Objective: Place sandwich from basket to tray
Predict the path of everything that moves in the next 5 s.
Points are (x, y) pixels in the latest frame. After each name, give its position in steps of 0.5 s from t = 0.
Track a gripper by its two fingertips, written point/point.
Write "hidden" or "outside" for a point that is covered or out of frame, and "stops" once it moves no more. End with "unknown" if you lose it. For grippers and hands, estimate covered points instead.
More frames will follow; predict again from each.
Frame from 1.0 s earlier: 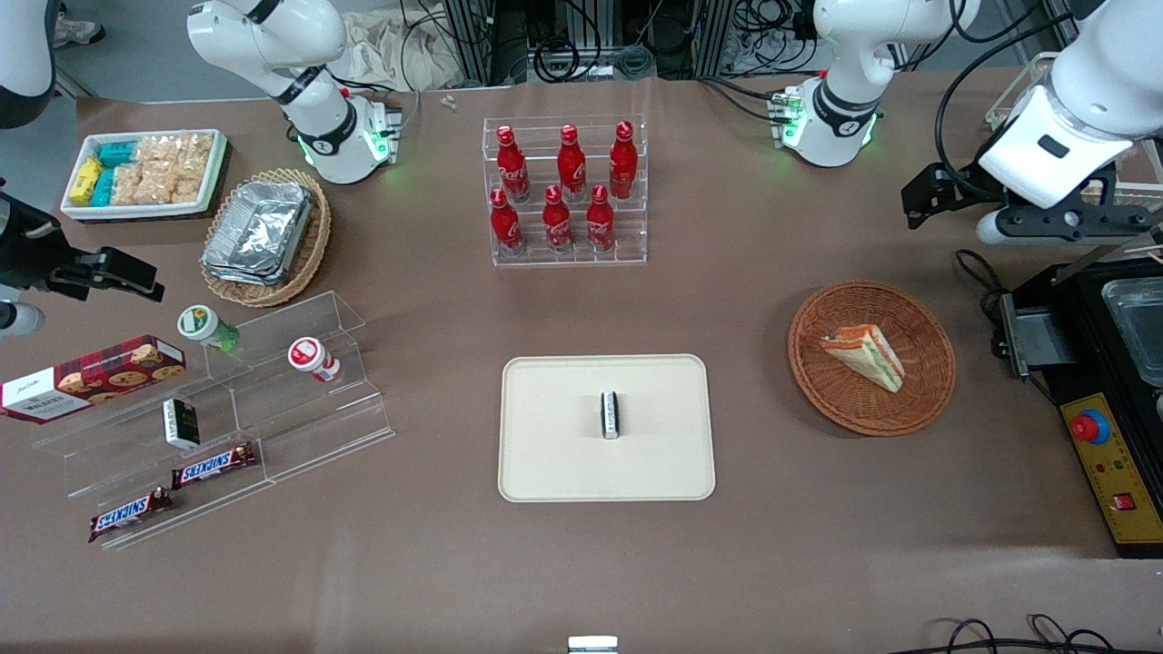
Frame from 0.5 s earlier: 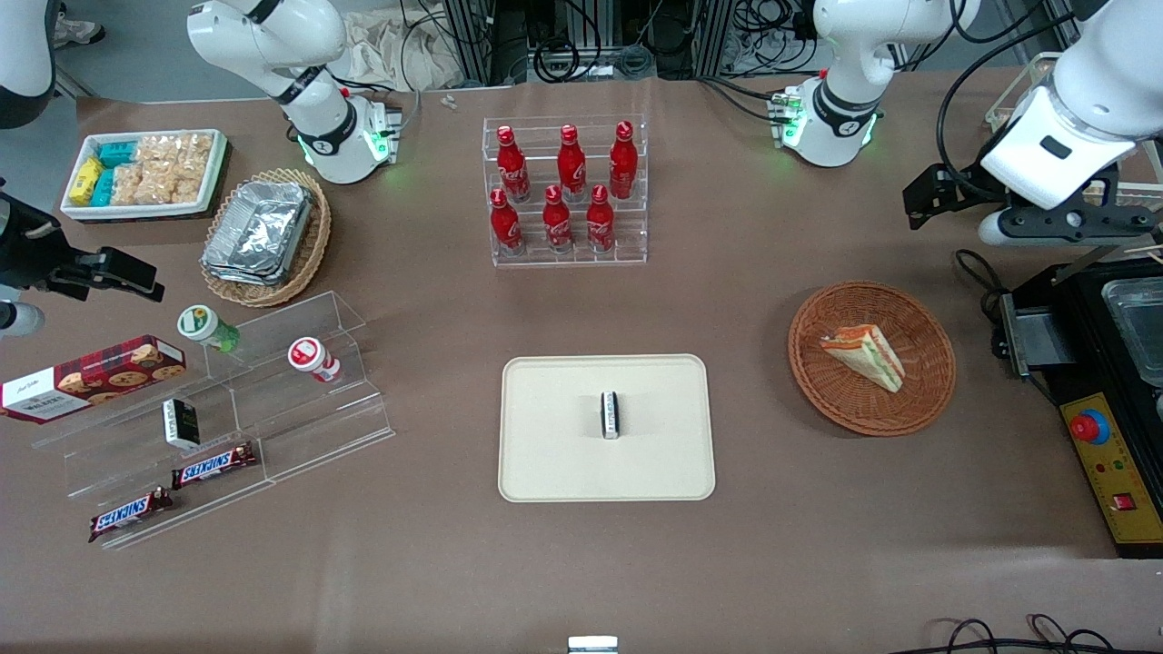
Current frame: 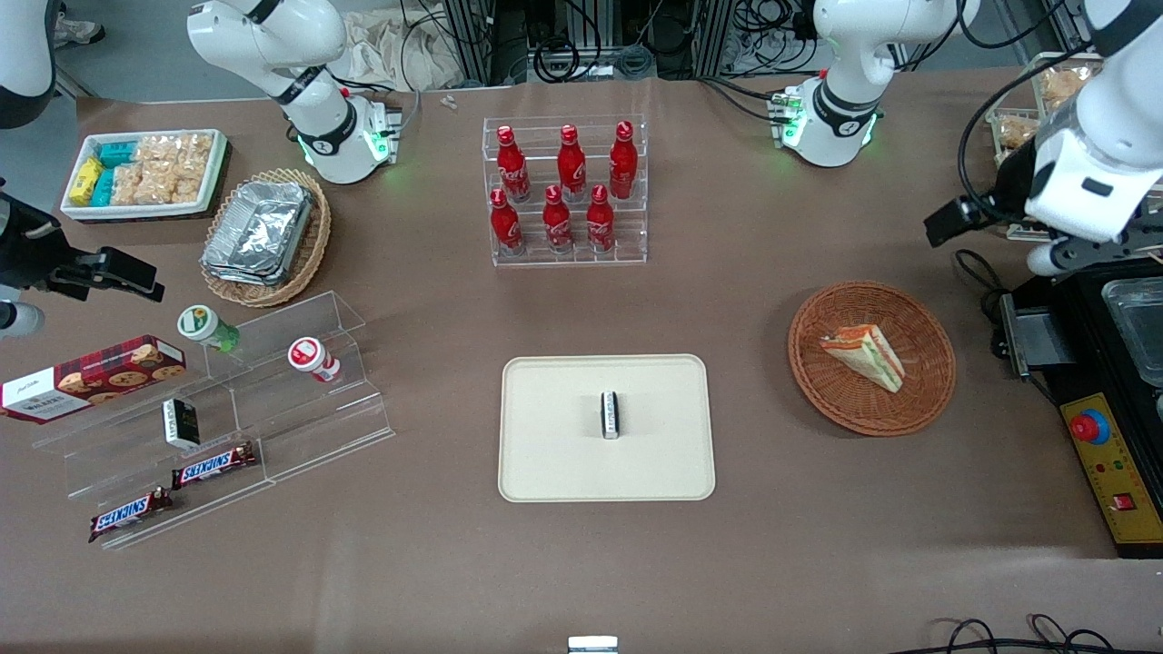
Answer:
triangular sandwich: (867, 354) (867, 354) (867, 354) (867, 354) (867, 354) (867, 354) (867, 354) (868, 349) (879, 332) (819, 345) (753, 360)
gripper: (931, 243)/(999, 222) (896, 311)/(939, 272) (881, 329)/(913, 291) (868, 353)/(895, 316) (859, 361)/(886, 324) (876, 350)/(904, 311) (862, 362)/(889, 325) (857, 360)/(876, 334) (867, 336)/(880, 325) (865, 301)/(876, 299) (754, 322)/(766, 322)

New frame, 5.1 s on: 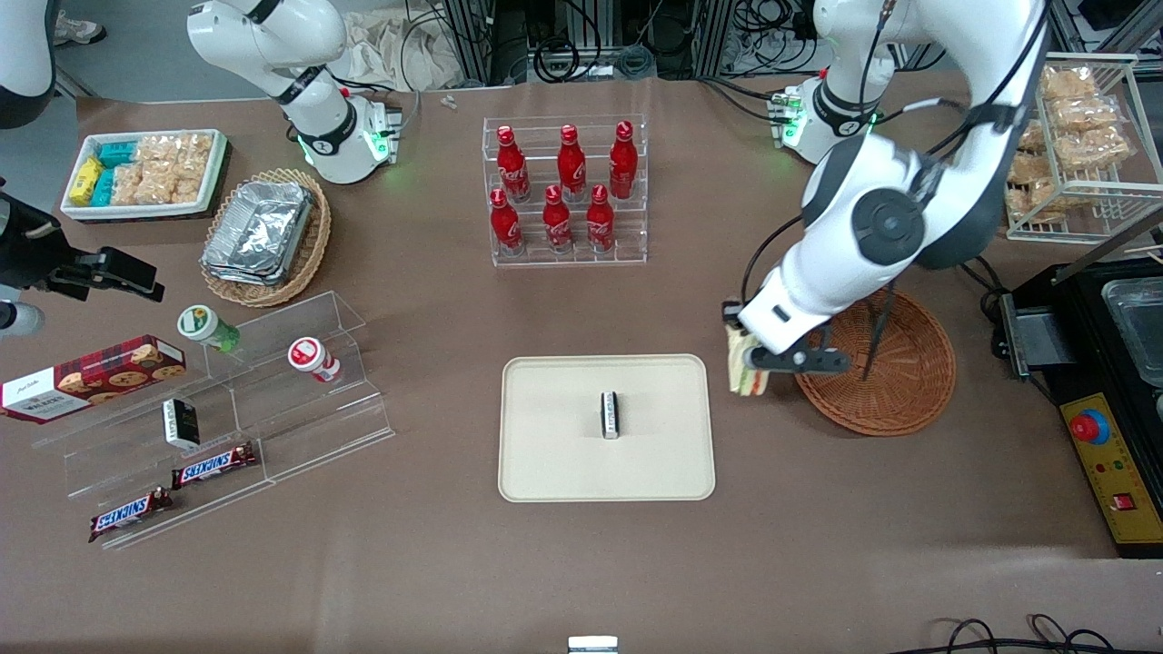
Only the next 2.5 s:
triangular sandwich: (745, 362) (703, 399) (690, 416) stops
gripper: (742, 331)/(754, 331) (692, 376)/(703, 376) (681, 400)/(691, 400) (665, 406)/(699, 407) (661, 390)/(715, 389) (754, 303)/(819, 301)

